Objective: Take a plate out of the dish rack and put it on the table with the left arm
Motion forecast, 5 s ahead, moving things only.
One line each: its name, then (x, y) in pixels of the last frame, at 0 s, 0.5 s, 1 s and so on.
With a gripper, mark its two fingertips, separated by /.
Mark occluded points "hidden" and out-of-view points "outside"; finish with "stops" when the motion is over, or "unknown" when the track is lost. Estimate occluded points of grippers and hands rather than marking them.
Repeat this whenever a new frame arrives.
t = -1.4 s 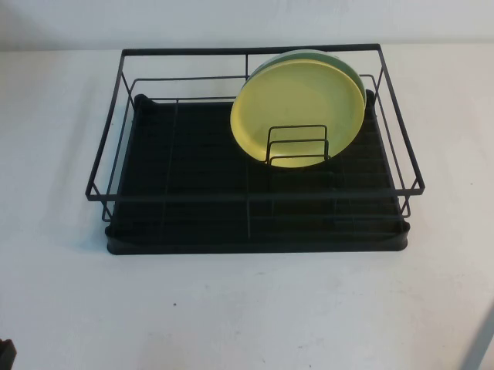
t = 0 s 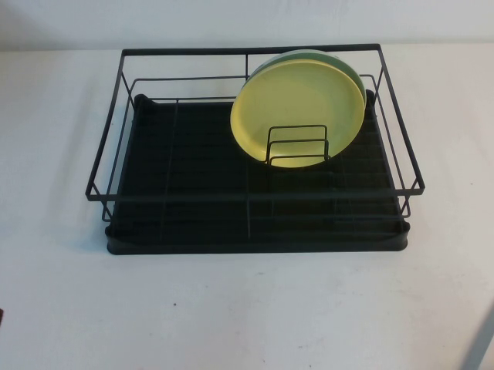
yellow plate: (297, 113) (297, 113) (297, 113) (297, 113) (297, 113) (297, 113) (297, 113) (297, 113) (299, 108) (303, 83) (307, 58)
robot's left gripper: outside outside (38, 317)/(38, 317) (68, 142)/(68, 142) (217, 82)/(218, 84) (282, 72)/(289, 108) (291, 54)/(303, 89) (290, 61)/(303, 94) (291, 65)/(298, 81) (295, 57)/(297, 62) outside

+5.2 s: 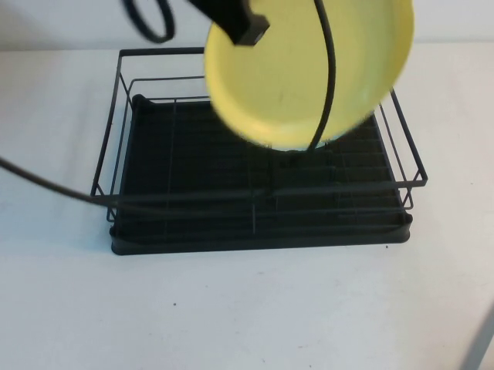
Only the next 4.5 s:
yellow plate: (309, 48) (300, 270) (255, 317) (258, 315) (262, 330) stops
robot's left gripper: outside (262, 210)/(265, 213) (217, 265)/(221, 267) (212, 271)/(222, 276) (178, 268)/(194, 279) (90, 229)/(91, 229) outside (22, 331)/(22, 331) outside outside

